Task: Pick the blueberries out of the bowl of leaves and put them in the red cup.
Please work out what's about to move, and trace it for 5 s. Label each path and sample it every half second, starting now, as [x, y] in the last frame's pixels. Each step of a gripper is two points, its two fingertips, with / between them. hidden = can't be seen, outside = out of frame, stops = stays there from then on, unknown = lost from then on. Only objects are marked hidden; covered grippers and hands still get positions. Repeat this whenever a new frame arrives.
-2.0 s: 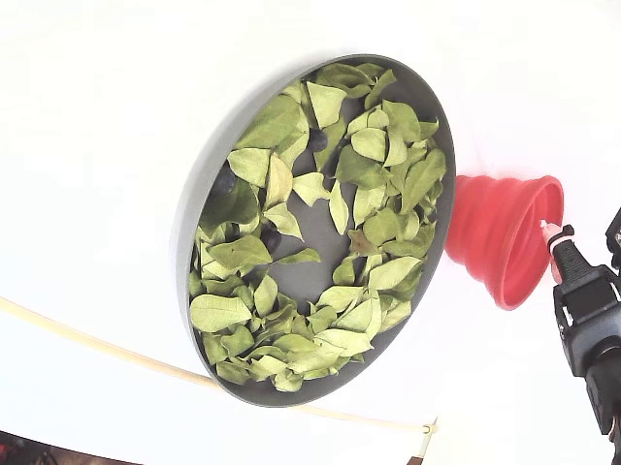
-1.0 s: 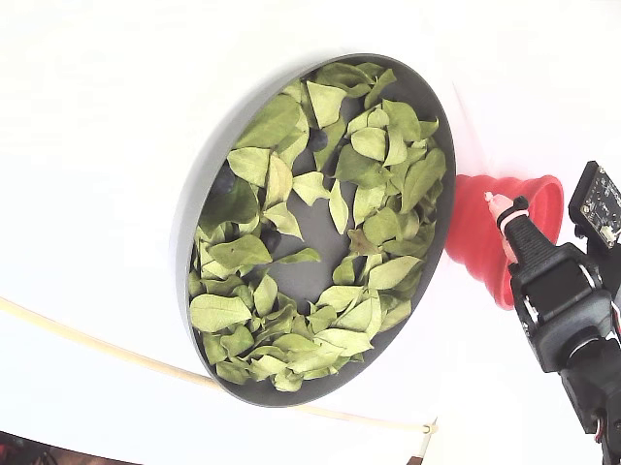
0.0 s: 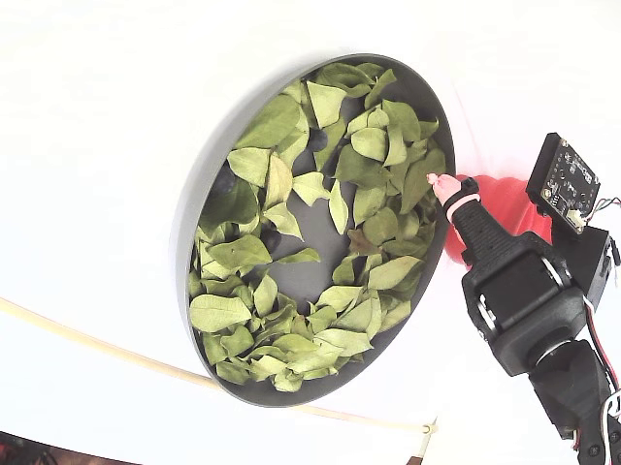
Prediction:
gripper: [458, 204]/[451, 191] [445, 187]/[437, 174] [405, 181]/[395, 169] [369, 182]/[359, 172] [343, 186]/[332, 175] [342, 172]/[331, 161] [336, 166]/[326, 155] [338, 156]/[328, 145] [334, 153]/[324, 142] [331, 150]/[322, 141] [328, 145]/[324, 141]

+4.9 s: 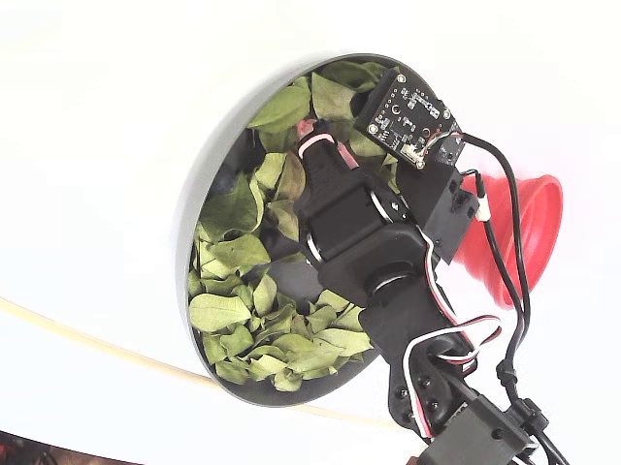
gripper: [328, 146]/[323, 142] [326, 146]/[324, 144] [328, 149]/[327, 148] [333, 154]/[332, 153] [350, 156]/[349, 155] [351, 154]/[340, 144] [349, 143]/[337, 133] [349, 141]/[338, 131] [340, 143]/[329, 133] [337, 146]/[332, 141] [332, 149]/[330, 148]

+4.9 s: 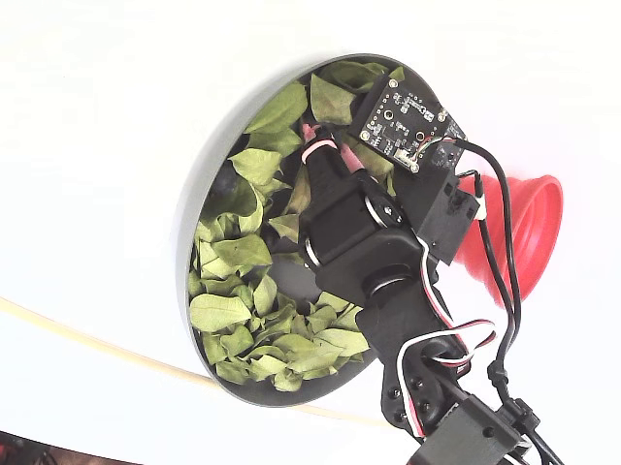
gripper: [334, 148]/[332, 146] [341, 147]/[340, 146] [359, 146]/[357, 145] [380, 171]/[379, 170] [395, 190]/[394, 189] [415, 207]/[414, 206] [439, 224]/[438, 222] [459, 233]/[458, 232] [454, 254]/[453, 253] [457, 270]/[457, 269] [488, 272]/[488, 271]

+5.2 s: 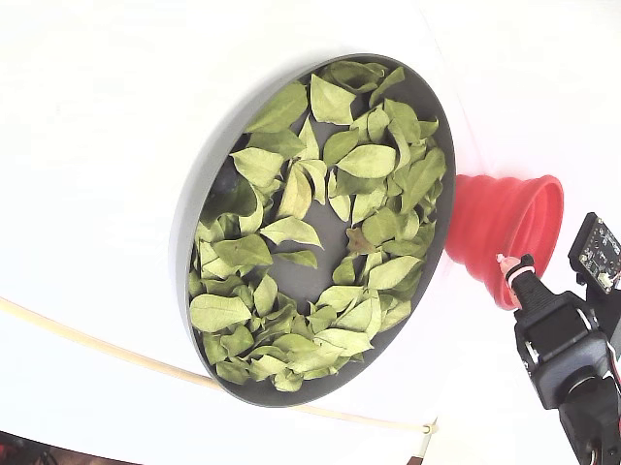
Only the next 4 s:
gripper: [507, 272]/[507, 270] [552, 273]/[552, 271] [569, 280]/[569, 278] [567, 273]/[566, 271] [567, 271]/[565, 256] [566, 272]/[564, 257] [554, 279]/[552, 265] [552, 293]/[550, 278] [550, 286]/[549, 272]

